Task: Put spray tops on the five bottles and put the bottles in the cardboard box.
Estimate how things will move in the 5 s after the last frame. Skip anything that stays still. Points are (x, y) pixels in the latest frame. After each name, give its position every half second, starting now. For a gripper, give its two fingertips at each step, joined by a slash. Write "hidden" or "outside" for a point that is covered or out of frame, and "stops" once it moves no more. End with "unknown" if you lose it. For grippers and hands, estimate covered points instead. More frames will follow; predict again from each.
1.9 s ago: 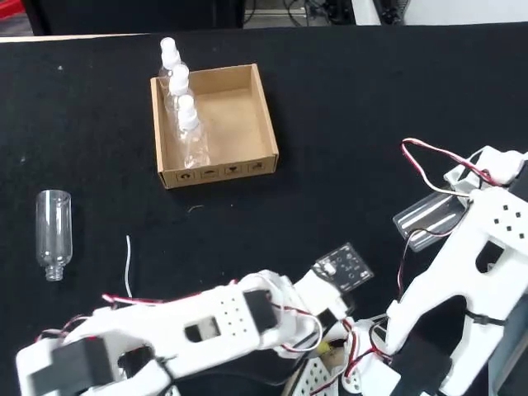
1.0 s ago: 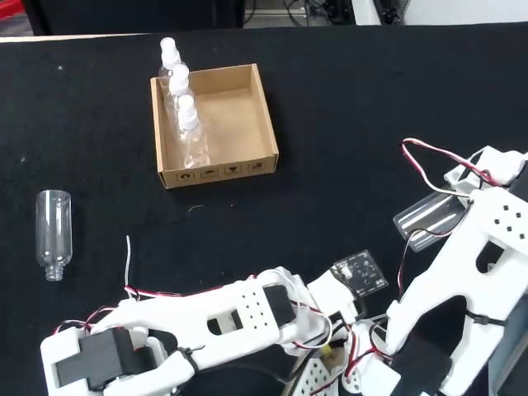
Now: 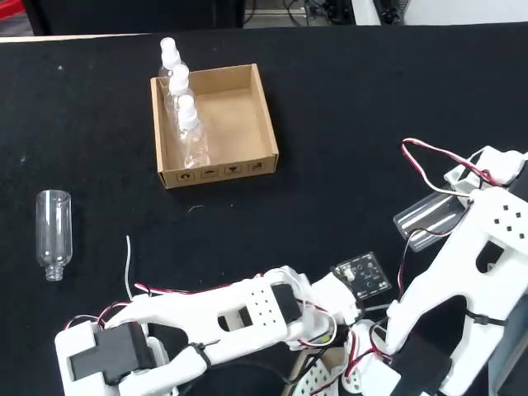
white spray top with tube: (368, 311) (369, 309) (363, 305) (363, 305) (363, 306) (363, 305) (365, 297) (367, 289) (360, 282) (314, 278) (268, 275)
left gripper: (333, 328)/(329, 309) (332, 332)/(328, 302) (320, 317)/(317, 289) (312, 309)/(307, 282) (324, 316)/(317, 288) (334, 320)/(325, 293) (335, 314)/(327, 292) (336, 308)/(330, 290) (327, 301)/(322, 287) (277, 290)/(275, 276) (227, 280)/(229, 266)

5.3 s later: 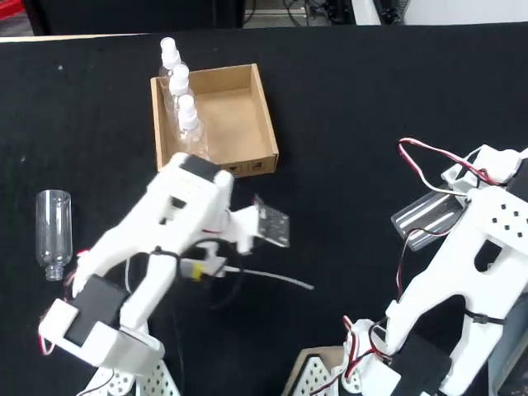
white spray top with tube: (241, 272) (215, 280) (205, 299) (202, 303) (196, 310) (190, 316) stops
left gripper: (196, 274)/(200, 259) (169, 270)/(172, 251) (161, 271)/(162, 245) (166, 269)/(165, 246) (174, 277)/(169, 259) (182, 284)/(173, 271) (189, 276)/(170, 262) (195, 267)/(166, 252) (199, 268)/(164, 261) (203, 273)/(173, 272) (202, 274)/(181, 276)

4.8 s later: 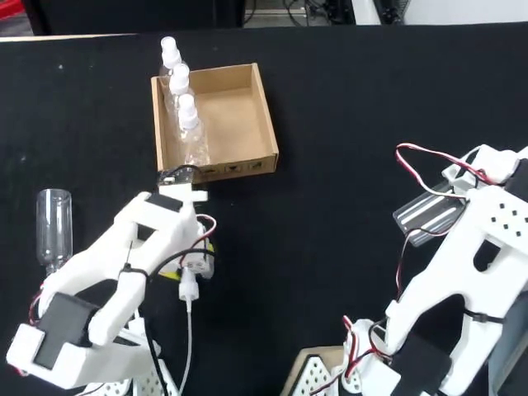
white spray top with tube: (188, 317) (188, 308) (188, 288) (188, 268) (195, 244) (188, 216) (170, 188) (147, 176) (145, 175) (140, 169) (135, 162)
clear plastic bottle: (440, 209) (440, 209) (440, 209) (436, 217) (424, 213) (397, 201) (364, 187) (354, 180) (330, 188) (313, 195) (296, 201)
left gripper: (206, 276)/(178, 278) (198, 268)/(184, 268) (197, 245)/(183, 245) (193, 222)/(179, 223) (192, 194)/(179, 200) (172, 170)/(163, 180) (138, 148)/(134, 161) (98, 146)/(99, 161) (94, 146)/(96, 161) (85, 143)/(87, 158) (76, 140)/(78, 155)
right gripper: (440, 187)/(456, 223) (440, 187)/(456, 223) (440, 187)/(456, 223) (435, 195)/(453, 230) (423, 188)/(445, 220) (395, 171)/(423, 200) (361, 153)/(394, 178) (349, 148)/(390, 165) (314, 168)/(360, 163) (295, 180)/(338, 167) (277, 192)/(316, 172)

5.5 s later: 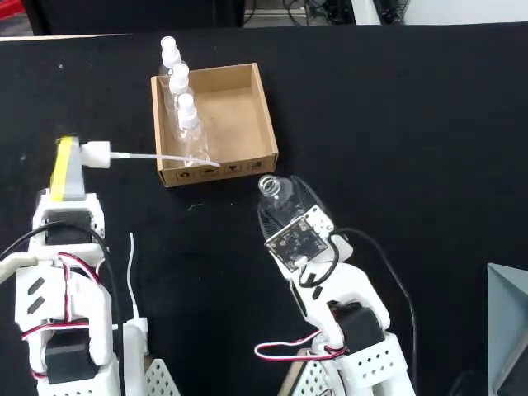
white spray top with tube: (130, 156) (148, 161) (164, 167) (174, 170) (177, 169) (189, 172) (214, 182) (232, 189) (250, 195) (263, 200) (258, 200)
clear plastic bottle: (280, 208) (275, 210) (273, 211) (272, 212) stops
left gripper: (68, 137)/(69, 152) (92, 137)/(92, 152) (112, 138)/(111, 153) (124, 139)/(122, 153) (127, 139)/(125, 153) (144, 140)/(142, 154) (176, 148)/(172, 161) (203, 159)/(191, 169) (231, 169)/(210, 177) (251, 177)/(223, 183) (241, 171)/(210, 180)
right gripper: (259, 204)/(294, 176) (253, 207)/(285, 177) (251, 208)/(283, 178) (251, 209)/(282, 179) (251, 209)/(281, 179) (251, 209)/(281, 179) (251, 209)/(281, 179) (251, 209)/(281, 179) (251, 209)/(281, 179) (250, 209)/(280, 179) (244, 209)/(276, 179)

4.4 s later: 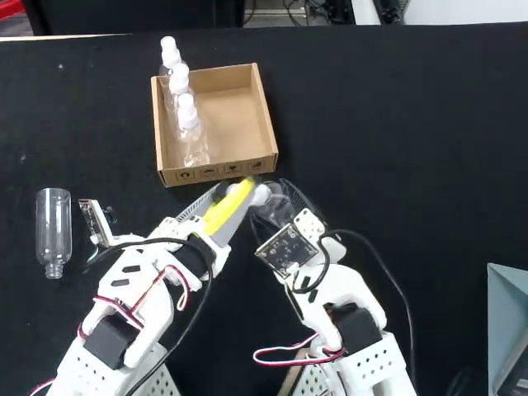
white spray top with tube: (264, 200) (259, 200) (254, 200) (251, 202) (259, 207) (257, 207) (255, 205) (255, 205) (255, 205) (260, 200) (278, 186)
clear plastic bottle: (272, 212) (269, 211) (265, 210) (262, 209) (262, 206) (261, 205) (261, 208) (262, 209) (262, 209) (264, 200) (276, 175)
left gripper: (252, 178)/(225, 183) (243, 173)/(213, 180) (234, 167)/(200, 177) (230, 166)/(193, 177) (251, 182)/(211, 186) (249, 182)/(206, 188) (206, 158)/(164, 172) (124, 144)/(88, 172) (92, 160)/(87, 176) (91, 163)/(87, 177) (79, 172)/(80, 186)
right gripper: (251, 209)/(281, 179) (245, 209)/(277, 179) (240, 209)/(272, 179) (235, 209)/(269, 179) (237, 212)/(270, 180) (236, 215)/(267, 180) (235, 213)/(268, 182) (235, 213)/(268, 183) (235, 213)/(268, 183) (238, 205)/(273, 174) (246, 181)/(290, 147)

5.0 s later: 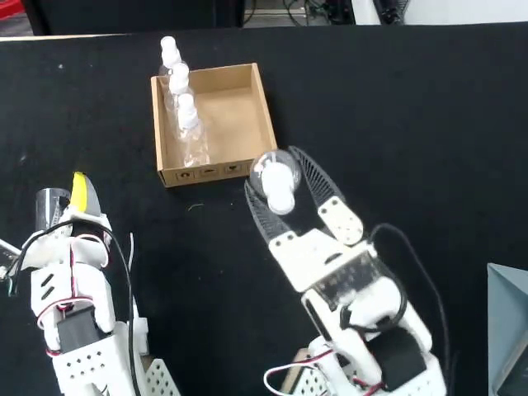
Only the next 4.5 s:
white spray top with tube: (278, 186) (249, 117) (243, 81) (240, 60) (237, 53) (236, 57) (238, 61) (240, 64) stops
clear plastic bottle: (276, 175) (250, 127) (244, 95) (241, 75) (238, 69) (236, 72) (238, 75) (240, 78) stops
right gripper: (246, 181)/(290, 147) (222, 127)/(264, 95) (219, 94)/(259, 70) (218, 75)/(257, 58) (218, 70)/(255, 57) (219, 73)/(254, 62) (220, 76)/(256, 64) (221, 79)/(257, 66) (222, 81)/(259, 67) (225, 85)/(261, 67)

